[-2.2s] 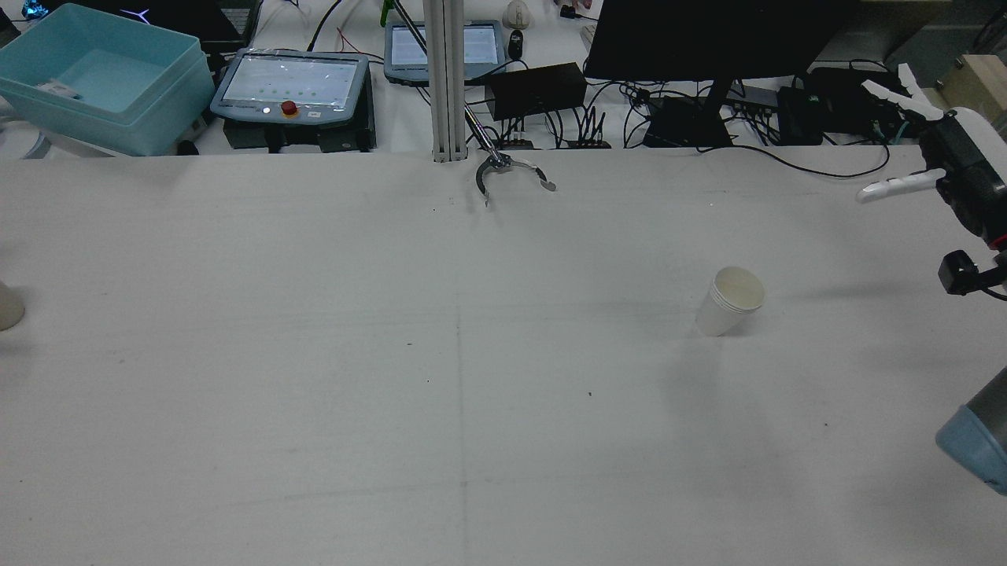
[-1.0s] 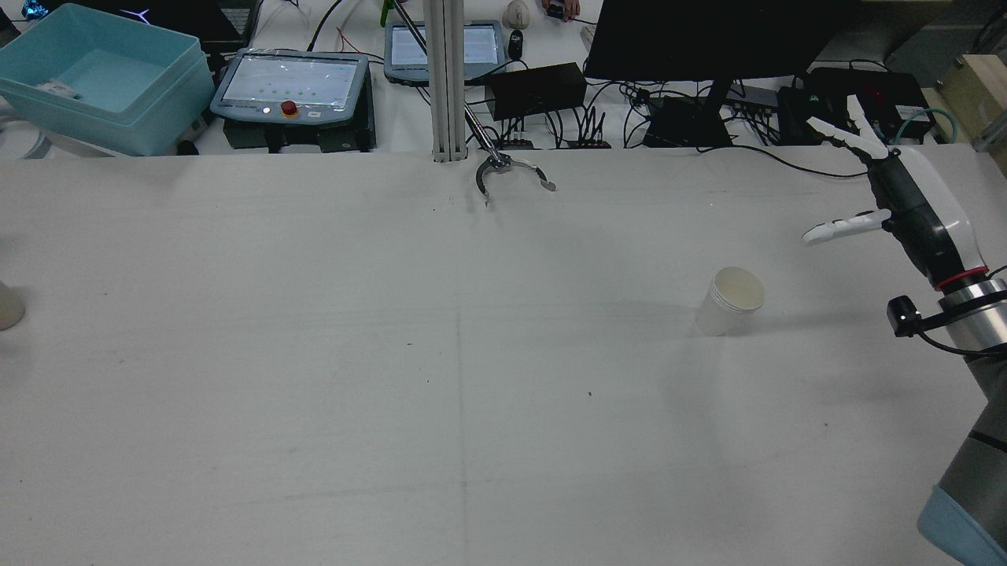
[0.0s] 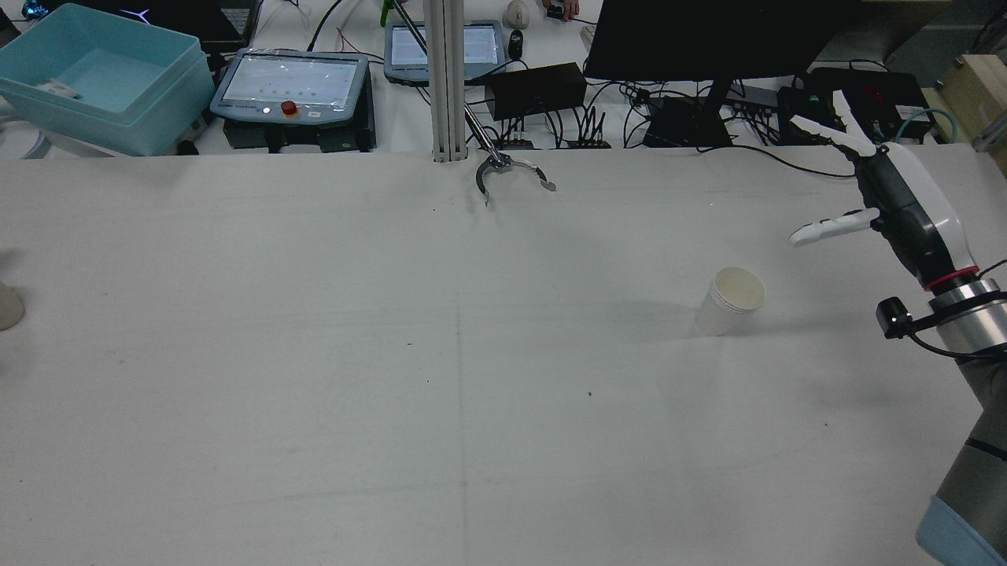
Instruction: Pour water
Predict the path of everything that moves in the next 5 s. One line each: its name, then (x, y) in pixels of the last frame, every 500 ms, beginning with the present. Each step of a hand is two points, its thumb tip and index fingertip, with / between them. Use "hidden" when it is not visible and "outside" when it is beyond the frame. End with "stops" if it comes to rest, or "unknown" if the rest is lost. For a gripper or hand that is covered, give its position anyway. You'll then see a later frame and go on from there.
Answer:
right robot hand: (790, 239)/(790, 118) (787, 242)/(786, 121) (785, 245)/(784, 125) (785, 245)/(784, 126) (775, 255)/(774, 138) (758, 285)/(761, 179) (742, 319)/(751, 228) (751, 314)/(762, 226) (734, 318)/(746, 233) (712, 325)/(723, 243) (693, 331)/(703, 253)

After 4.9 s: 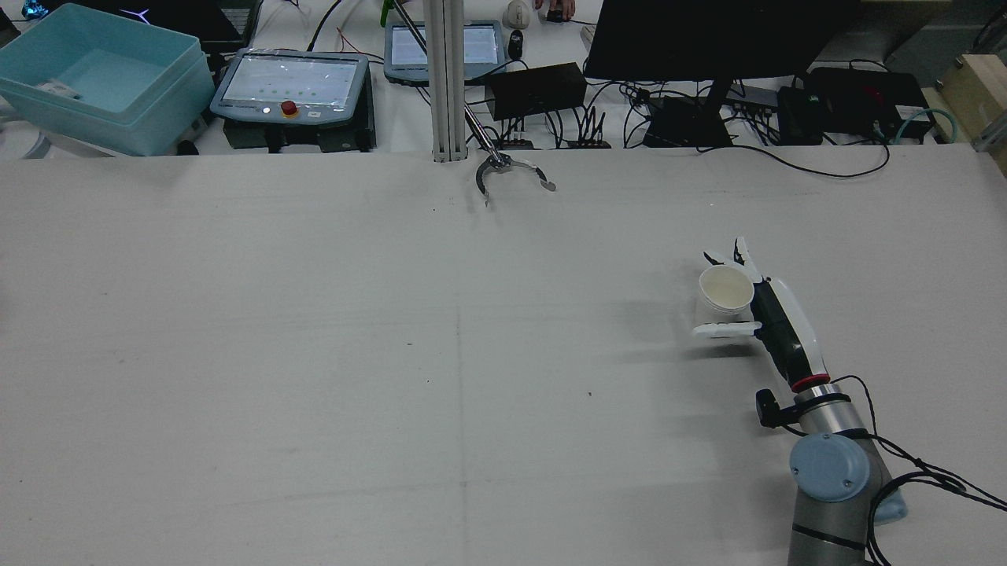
white paper cup: (722, 296) (719, 296) (716, 296) (725, 257) (739, 207) (740, 176) (700, 148) (631, 151) (543, 253) (547, 238) (643, 176)
beige cup: hidden hidden hidden hidden (124, 195) (290, 234) (402, 298) (464, 350) (473, 349) (463, 321) (323, 250)
left robot hand: outside outside outside outside (159, 226)/(179, 149) (316, 270)/(347, 201) (418, 337)/(454, 270) (474, 390)/(517, 322) (483, 390)/(526, 323) (476, 360)/(519, 295) (342, 286)/(381, 221)
right robot hand: (694, 332)/(703, 252) (686, 327)/(699, 261) (679, 323)/(694, 271) (690, 272)/(709, 227) (705, 222)/(715, 182) (702, 191)/(707, 150) (674, 186)/(666, 114) (618, 197)/(597, 113) (549, 292)/(515, 205) (554, 277)/(521, 185) (632, 212)/(614, 136)

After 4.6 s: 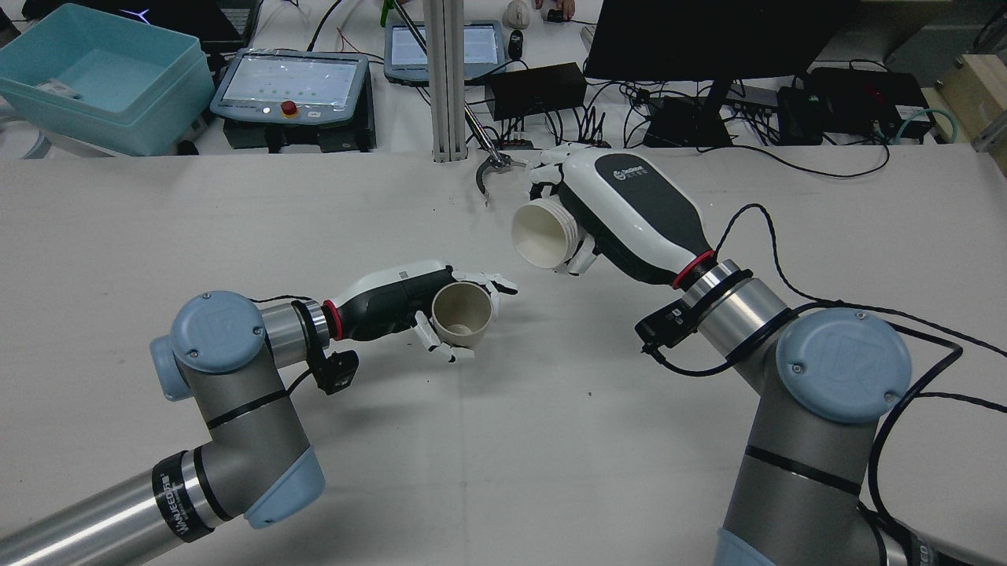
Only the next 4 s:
white paper cup: (552, 230) (660, 166) (734, 131) (752, 143) (759, 156) (760, 158) (765, 175) (766, 192) (765, 207)
beige cup: (461, 316) (296, 238) (129, 208) (0, 241) hidden hidden hidden hidden hidden
left robot hand: (474, 354)/(518, 289) (317, 273)/(355, 208) (153, 237)/(180, 172) (24, 259)/(36, 197) outside outside outside outside outside
right robot hand: (559, 269)/(527, 176) (646, 201)/(631, 128) (706, 160)/(700, 104) (722, 163)/(716, 119) (730, 174)/(723, 134) (730, 177)/(723, 136) (739, 191)/(735, 151) (739, 214)/(736, 163) (736, 238)/(734, 173)

